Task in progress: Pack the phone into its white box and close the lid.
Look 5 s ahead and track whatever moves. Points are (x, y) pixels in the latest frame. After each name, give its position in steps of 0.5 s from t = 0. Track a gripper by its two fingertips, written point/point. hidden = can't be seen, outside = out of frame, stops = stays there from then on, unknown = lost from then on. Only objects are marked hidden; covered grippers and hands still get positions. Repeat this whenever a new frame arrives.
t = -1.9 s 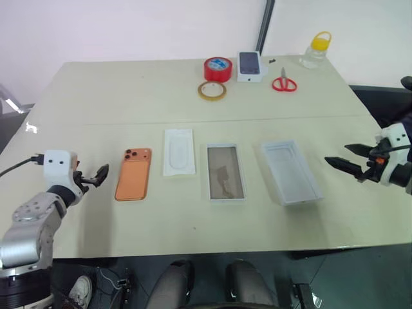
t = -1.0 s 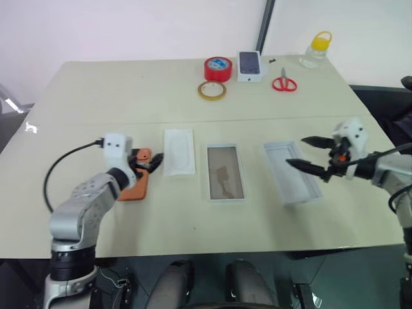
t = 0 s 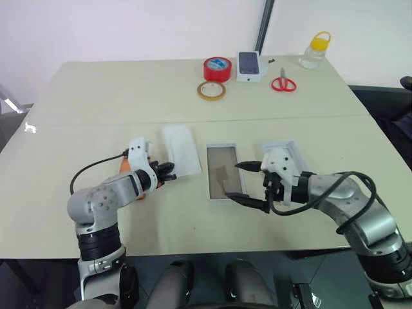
white insert tray: (182, 151) (171, 142) (166, 132) (173, 129) (187, 145) (194, 157) (195, 161) stops
white box base: (225, 173) (224, 172) (209, 168) (196, 164) stops
left gripper: (174, 165)/(176, 176) (164, 155)/(165, 165) (159, 144)/(160, 154) (166, 142)/(165, 152) (179, 157)/(177, 167) (185, 168)/(182, 178) (193, 162)/(189, 169) (162, 161)/(146, 160) (148, 165)/(129, 157) (148, 167)/(132, 164) (150, 168)/(139, 172)
right gripper: (225, 194)/(234, 165) (218, 197)/(224, 183) (198, 195)/(203, 190) (186, 192)/(188, 171) (210, 178)/(213, 155) (221, 167)/(228, 147) (219, 167)/(227, 147) (208, 148)/(211, 142) (192, 158)/(194, 156) (179, 168)/(181, 165) (167, 174)/(169, 171)

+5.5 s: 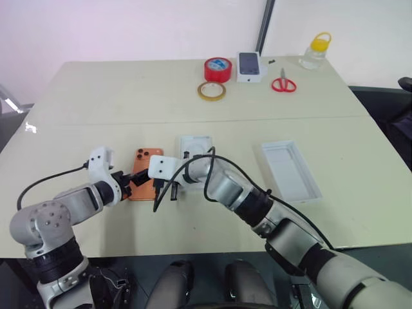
orange phone: (145, 174) (146, 173) (145, 172) (148, 171) (152, 170) (154, 153) (190, 151) (194, 156) (195, 159) stops
left gripper: (153, 170)/(145, 180) (153, 167)/(146, 177) (153, 164)/(147, 175) (153, 164)/(148, 173) (152, 167)/(149, 173) (151, 152)/(149, 157) (188, 150)/(185, 154) (192, 153)/(189, 158) (197, 153)/(191, 159) (187, 156)/(182, 160) (160, 160)/(158, 162)
right gripper: (155, 181)/(156, 178) (155, 181)/(156, 178) (155, 182)/(156, 178) (165, 173)/(166, 170) (176, 166)/(177, 164) (196, 156)/(198, 153) (228, 158)/(229, 156) (228, 158)/(230, 156) (228, 158)/(229, 156) (226, 159)/(227, 157) (221, 161)/(223, 158)

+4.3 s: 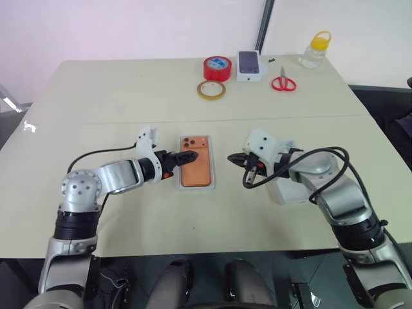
white insert tray: (196, 162) (196, 162) (197, 162) (211, 165) (243, 173) (251, 177) (252, 179) (252, 181) (252, 181) (252, 181) (248, 180)
white box base: (196, 164) (196, 164) (197, 164) (211, 167) (243, 175) (251, 179) (252, 181) (252, 183) (252, 183) (252, 183) (248, 182)
orange phone: (195, 161) (195, 161) (197, 161) (211, 165) (243, 173) (251, 177) (252, 179) (252, 181) (252, 181) (252, 181) (248, 180)
white lid with orange phone picture: (291, 172) (291, 172) (291, 172) (293, 173) (297, 175) (299, 175) (301, 174) (302, 174) (302, 174) (293, 171) (239, 160)
left gripper: (198, 154)/(192, 160) (171, 158)/(167, 161) (171, 162)/(169, 164) (194, 166)/(193, 169) (225, 174)/(223, 176) (232, 178)/(231, 180) (233, 179)/(232, 180) (232, 180)/(231, 182) (218, 174)/(217, 176) (202, 176)/(201, 178) (190, 165)/(189, 167)
right gripper: (227, 158)/(229, 156) (223, 160)/(224, 158) (217, 162)/(219, 159) (225, 166)/(226, 163) (255, 174)/(256, 171) (264, 176)/(265, 173) (267, 178)/(269, 175) (270, 183)/(272, 181) (274, 181)/(278, 180) (270, 175)/(274, 176) (226, 157)/(230, 160)

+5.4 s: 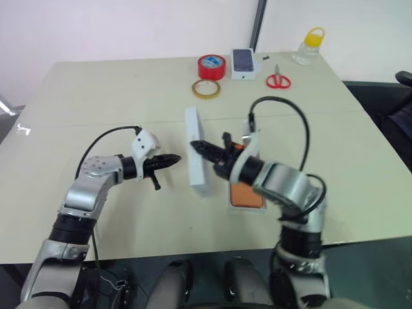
white lid with orange phone picture: (197, 151) (215, 169) (231, 181) (239, 183) (243, 183) (244, 180) (247, 176) (250, 176) stops
left gripper: (181, 157)/(180, 159) (208, 157)/(206, 159) (222, 156)/(220, 158) (213, 160)/(211, 162) (215, 185)/(213, 187) (222, 177)/(220, 178) (225, 169)/(223, 171) (228, 169)/(227, 171) (230, 172)/(229, 173) stops
right gripper: (190, 143)/(194, 147) (221, 141)/(224, 146) (253, 146)/(256, 148) (273, 163)/(274, 161) (264, 173)/(265, 171) (262, 177)/(263, 174) (265, 176)/(266, 174) (269, 176)/(270, 174) (271, 178)/(272, 176) stops

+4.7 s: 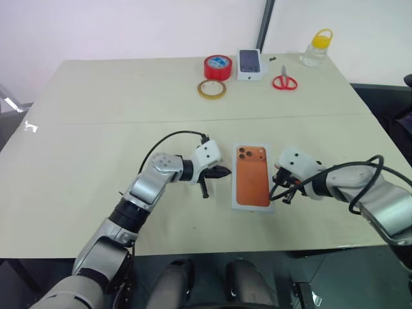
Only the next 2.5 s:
left gripper: (232, 171)/(230, 173) (232, 169)/(230, 171) (221, 167)/(220, 169) (236, 160)/(235, 162) (227, 164)/(225, 166) (173, 155)/(172, 156)
right gripper: (272, 178)/(273, 176) (272, 178)/(273, 176) (288, 171)/(290, 169) (267, 190)/(269, 188) (267, 173)/(269, 171) (283, 148)/(284, 146)

